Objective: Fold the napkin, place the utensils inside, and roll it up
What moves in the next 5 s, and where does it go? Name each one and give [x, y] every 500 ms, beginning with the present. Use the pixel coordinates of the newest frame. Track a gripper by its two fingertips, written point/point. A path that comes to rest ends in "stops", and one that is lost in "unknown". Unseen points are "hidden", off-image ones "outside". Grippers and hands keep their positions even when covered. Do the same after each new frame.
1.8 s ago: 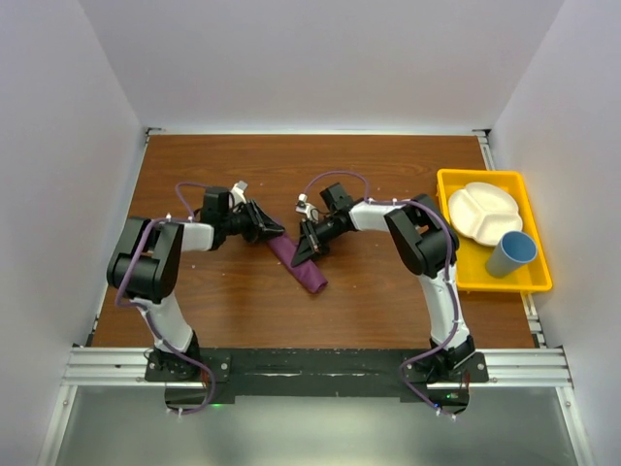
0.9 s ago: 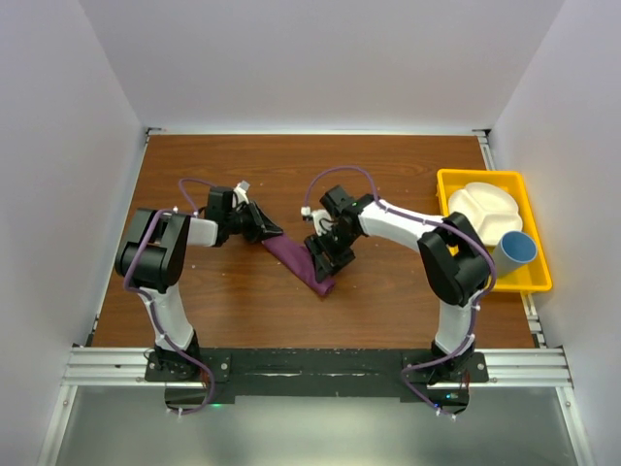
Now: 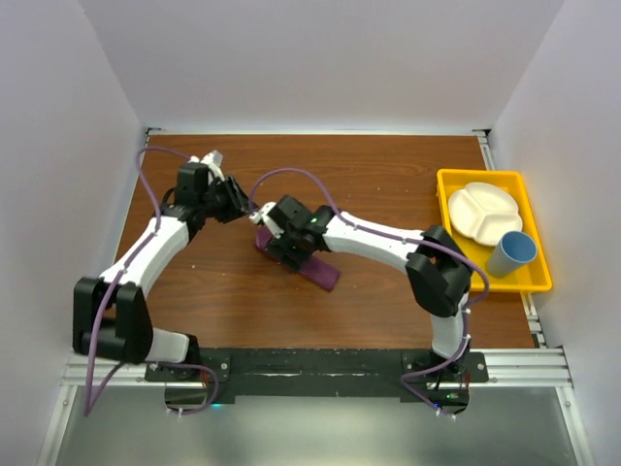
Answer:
rolled purple napkin: [296, 260] [296, 259] [296, 259] [294, 252] [294, 249] [293, 261] [291, 267] [288, 269] [285, 272] [282, 274] [287, 269]
robot's left gripper: [249, 211]/[257, 207] [240, 233]/[248, 228] [240, 233]/[248, 228] [241, 233]/[248, 228] [251, 238]/[261, 229] [258, 252]/[270, 239] [264, 250]/[271, 242] [267, 246]/[268, 245] [265, 252]/[265, 251] [266, 253]/[266, 252] [251, 249]/[264, 235]
robot's right gripper: [293, 264]/[307, 244] [301, 282]/[310, 259] [299, 276]/[307, 253] [300, 260]/[304, 252] [292, 258]/[294, 257] [290, 269]/[291, 268] [289, 268]/[290, 268] [284, 263]/[299, 256] [266, 286]/[282, 265] [278, 275]/[286, 265] [284, 263]/[285, 263]

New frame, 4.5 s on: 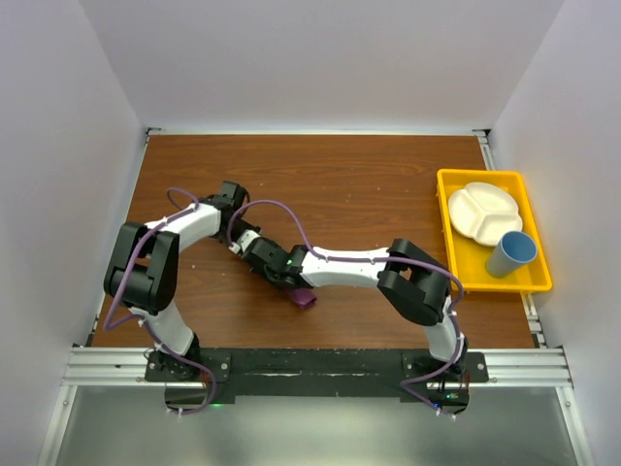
rolled purple napkin: [282, 274] [287, 268] [292, 262] [299, 259] [301, 257] [300, 256] [293, 249] [294, 249] [294, 249] [291, 249] [303, 247]
robot's left gripper: [266, 253]/[266, 252] [250, 246]/[264, 232] [263, 219]/[272, 214] [281, 233]/[283, 232] [281, 234]/[281, 234] [281, 233]/[281, 233] [272, 219]/[281, 214] [231, 213]/[241, 205] [228, 223]/[238, 215] [236, 222]/[245, 215] [275, 216]/[280, 212]
robot's right gripper: [279, 274]/[285, 267] [285, 262]/[286, 262] [289, 263]/[290, 263] [296, 260]/[297, 260] [302, 251]/[314, 249] [322, 269]/[334, 264] [294, 260]/[315, 240] [285, 260]/[298, 243] [294, 256]/[301, 246] [295, 250]/[296, 249] [302, 246]/[303, 246]

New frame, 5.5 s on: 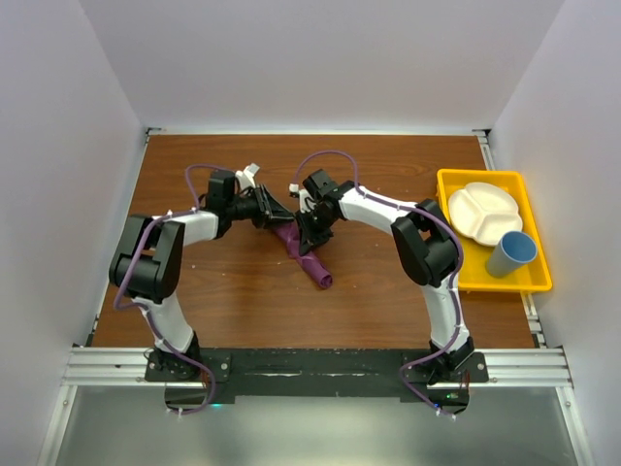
robot's left gripper: [292, 219]/[294, 217] [296, 215]/[297, 214] [279, 210]/[280, 210] [295, 225]/[296, 225] [292, 235]/[292, 234] [291, 234]/[292, 233] [285, 217]/[286, 217] [283, 220]/[284, 219] [273, 203]/[278, 200] [251, 228]/[258, 225] [247, 235]/[254, 232]
robot's right gripper: [303, 254]/[303, 254] [306, 252]/[309, 251] [305, 251]/[307, 250] [304, 254]/[308, 253] [299, 258]/[313, 251] [302, 259]/[307, 256] [308, 266]/[313, 264] [313, 285]/[317, 283] [289, 262]/[314, 248] [291, 264]/[315, 247] [289, 267]/[312, 249]

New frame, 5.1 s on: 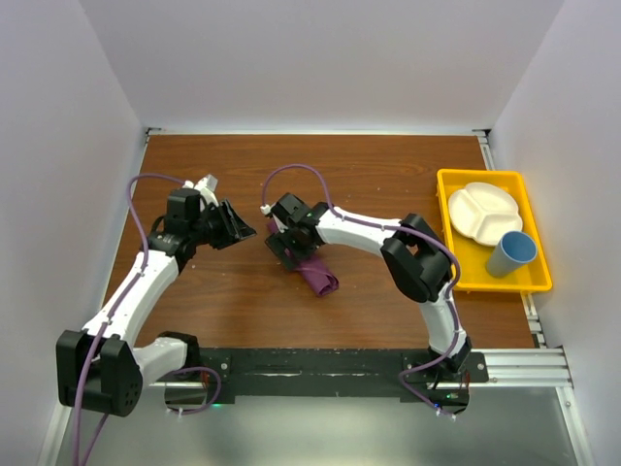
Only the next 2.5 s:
rolled purple napkin: [304, 256] [312, 249] [349, 240] [400, 234] [405, 235] [406, 235]
robot's right gripper: [289, 268]/[310, 250] [295, 259]/[309, 250] [362, 232]/[378, 228] [395, 232]/[412, 227] [388, 231]/[416, 223] [371, 210]/[406, 205]

